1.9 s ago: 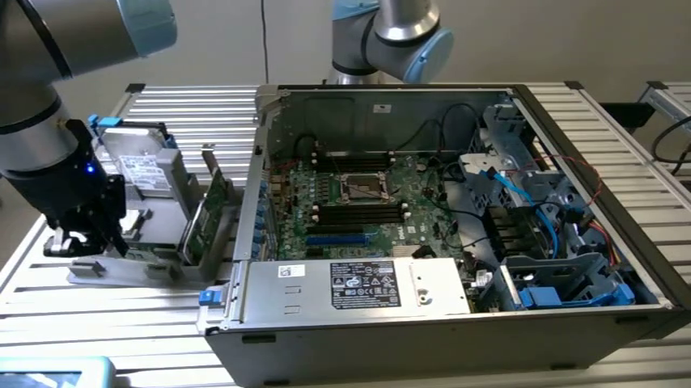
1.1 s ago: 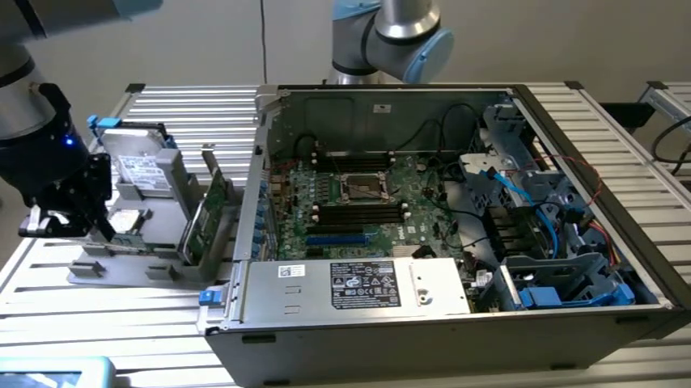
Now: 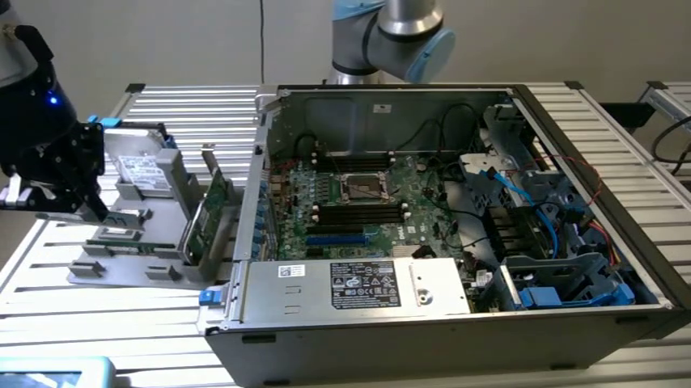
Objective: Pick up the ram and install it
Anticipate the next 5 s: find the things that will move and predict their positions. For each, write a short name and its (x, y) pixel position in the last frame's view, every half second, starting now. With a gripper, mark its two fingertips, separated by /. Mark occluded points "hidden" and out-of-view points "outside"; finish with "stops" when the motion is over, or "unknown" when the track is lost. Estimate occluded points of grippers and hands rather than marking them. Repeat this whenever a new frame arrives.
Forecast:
green RAM stick: (90, 217) (93, 207) (98, 197) (106, 189) (113, 181) (121, 174) (133, 171) (145, 169) (156, 165) (172, 162) (194, 161)
gripper: (98, 216)/(96, 219) (103, 208)/(101, 210) (108, 196)/(106, 199) (114, 186)/(112, 189) (123, 177)/(121, 180) (137, 175)/(135, 178) (144, 175)/(143, 178) (163, 171)/(161, 174) (173, 166)/(172, 169) (189, 162)/(187, 165) (212, 162)/(211, 165)

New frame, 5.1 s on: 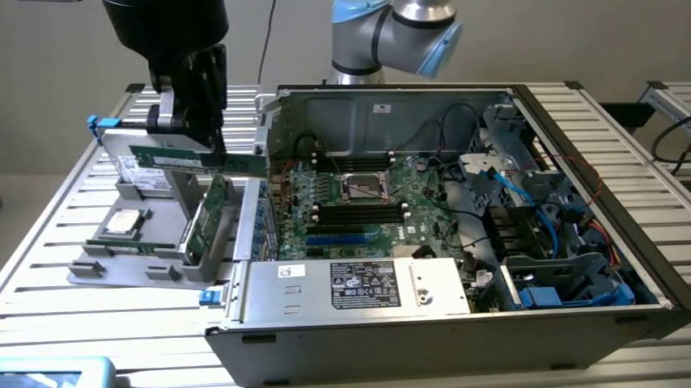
green RAM stick: (199, 161) (223, 159) (245, 157) (265, 153) (284, 149) (303, 148) (322, 146) (341, 144) (352, 144) stops
gripper: (217, 162)/(216, 164) (240, 160)/(239, 163) (263, 158)/(263, 161) (280, 153)/(280, 155) (301, 150)/(301, 152) (323, 148)/(322, 151) (344, 147)/(344, 149) (363, 145)/(363, 147) stops

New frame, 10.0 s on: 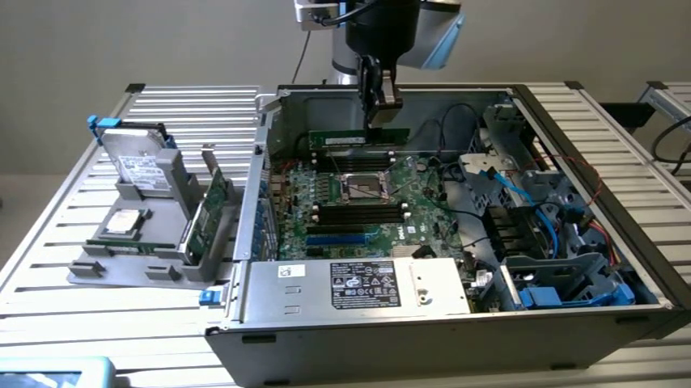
green RAM stick: (360, 139) (360, 141) (360, 145) (361, 149) (361, 153) (361, 156) (361, 160) (362, 165) (362, 169) (363, 173) (363, 177)
gripper: (371, 137)/(372, 139) (371, 139)/(372, 141) (371, 143)/(372, 145) (373, 148)/(373, 150) (373, 150)/(374, 152) (373, 154)/(373, 156) (373, 158)/(373, 160) (373, 163)/(374, 165) (373, 168)/(374, 170) (373, 172)/(374, 174) (373, 177)/(374, 179)

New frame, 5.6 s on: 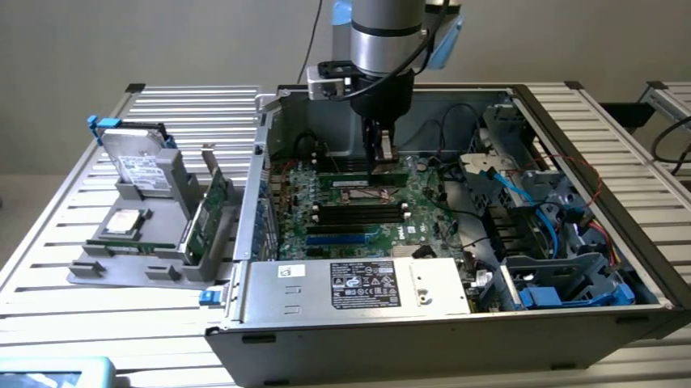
green RAM stick: (363, 181) (363, 183) (363, 186) (364, 189) (364, 190) (364, 192) (363, 195) (363, 197) (363, 199) stops
gripper: (373, 180)/(374, 182) (374, 183)/(374, 185) (374, 186)/(374, 188) (374, 188)/(375, 190) (374, 189)/(374, 191) (373, 192)/(374, 194) (373, 194)/(374, 196) (373, 196)/(374, 198) (373, 199)/(373, 201) stops

